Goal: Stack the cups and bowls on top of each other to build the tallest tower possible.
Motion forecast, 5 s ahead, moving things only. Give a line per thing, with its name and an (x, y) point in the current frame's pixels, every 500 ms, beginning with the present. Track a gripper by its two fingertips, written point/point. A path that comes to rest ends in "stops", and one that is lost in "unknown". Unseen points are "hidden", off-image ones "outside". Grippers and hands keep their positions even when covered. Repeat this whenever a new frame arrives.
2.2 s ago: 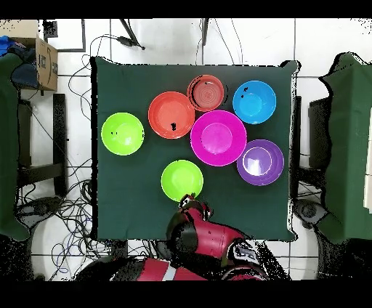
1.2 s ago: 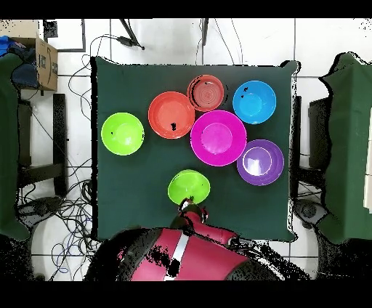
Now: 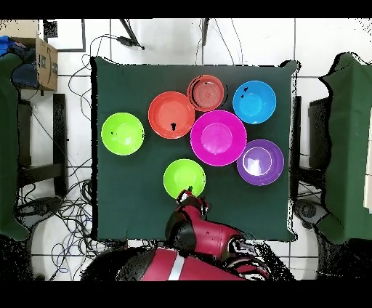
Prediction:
green bowl: (184, 180) (188, 186) (182, 188) (182, 184) (180, 177) (180, 174) (181, 169) (184, 162) (187, 151) (189, 138) (187, 128)
gripper: (192, 187)/(201, 192) (191, 195)/(196, 199) (192, 194)/(196, 196) (194, 190)/(196, 191) (197, 182)/(197, 182) (197, 180)/(197, 180) (199, 176)/(199, 176) (203, 169)/(203, 169) (207, 158)/(207, 158) (209, 146)/(209, 146) (207, 138)/(207, 138)

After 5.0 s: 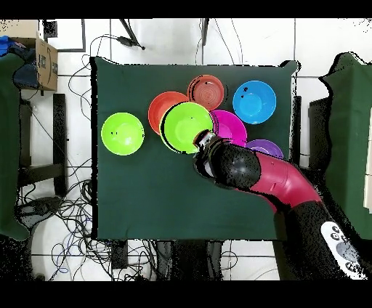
green bowl: (187, 128) (188, 123) (189, 109) (188, 90) (189, 83) (196, 85) (201, 91) (204, 94) stops
gripper: (207, 138)/(207, 138) (209, 134)/(209, 134) (212, 119)/(212, 119) (211, 99)/(211, 99) (213, 93)/(213, 93) (219, 95)/(219, 95) (223, 101)/(223, 101) (225, 104)/(225, 104) stops

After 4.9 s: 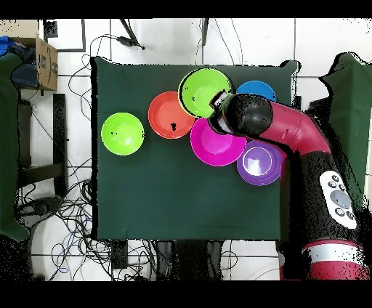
green bowl: (205, 93) (205, 93) (206, 92) (207, 89) (205, 88) (205, 88) (205, 88) (205, 89) (201, 106) (203, 112) (203, 111)
gripper: (224, 104)/(224, 104) (225, 103)/(225, 103) (228, 99)/(228, 99) (227, 99)/(227, 99) (225, 98)/(225, 98) (225, 98)/(225, 98) (225, 98)/(225, 98) (225, 98)/(225, 98) (219, 96)/(228, 104) stops

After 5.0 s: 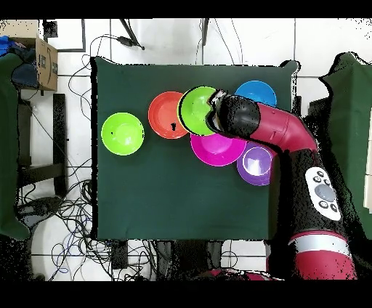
green bowl: (203, 111) (205, 101) (204, 92) (205, 93) (205, 94) (205, 93) (206, 91) (206, 91) (203, 93) stops
gripper: (219, 96)/(227, 105) (221, 86)/(230, 94) (223, 77)/(231, 86) (222, 77)/(231, 86) (222, 77)/(231, 86) (222, 75)/(231, 84) (224, 72)/(233, 81) (224, 73)/(233, 82) (220, 74)/(229, 84) stops

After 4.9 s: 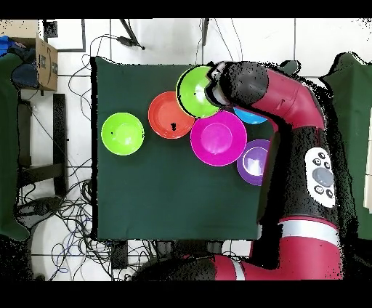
gripper: (219, 73)/(228, 83) (222, 74)/(230, 84) (222, 75)/(230, 85) (222, 74)/(230, 85) (222, 73)/(230, 83) (222, 68)/(231, 79) (224, 64)/(233, 75) (222, 66)/(231, 77) (202, 68)/(213, 79) (172, 70)/(185, 80) (155, 89)/(168, 98)

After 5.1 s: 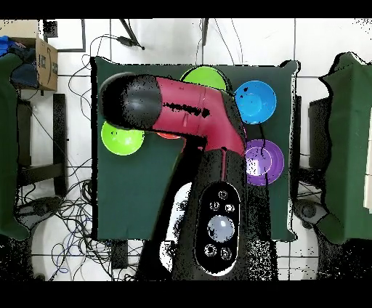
gripper: (155, 89)/(168, 98) (155, 108)/(167, 116) (156, 114)/(168, 122) (159, 115)/(170, 123) (163, 119)/(173, 127) (166, 125)/(175, 133) (166, 126)/(175, 134) (166, 127)/(174, 135) (166, 128)/(175, 136) (167, 126)/(175, 134) (167, 124)/(175, 133)

